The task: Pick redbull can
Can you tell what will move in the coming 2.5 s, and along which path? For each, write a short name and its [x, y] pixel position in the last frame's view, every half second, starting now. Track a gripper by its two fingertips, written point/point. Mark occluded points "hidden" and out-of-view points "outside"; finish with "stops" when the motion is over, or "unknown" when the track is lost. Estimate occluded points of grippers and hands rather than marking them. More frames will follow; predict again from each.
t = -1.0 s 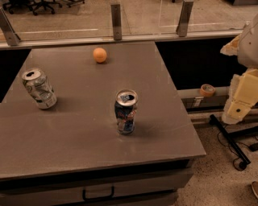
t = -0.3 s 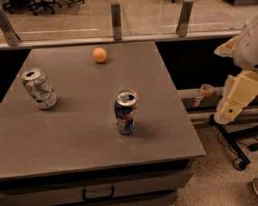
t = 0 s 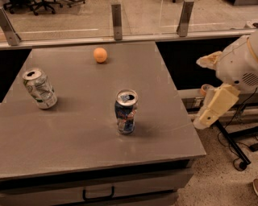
robot gripper: [197, 126]/[197, 62] [156, 127]/[156, 65] [126, 130]/[122, 66] [121, 135]/[115, 75] [125, 134]/[120, 78] [120, 127]/[120, 91]

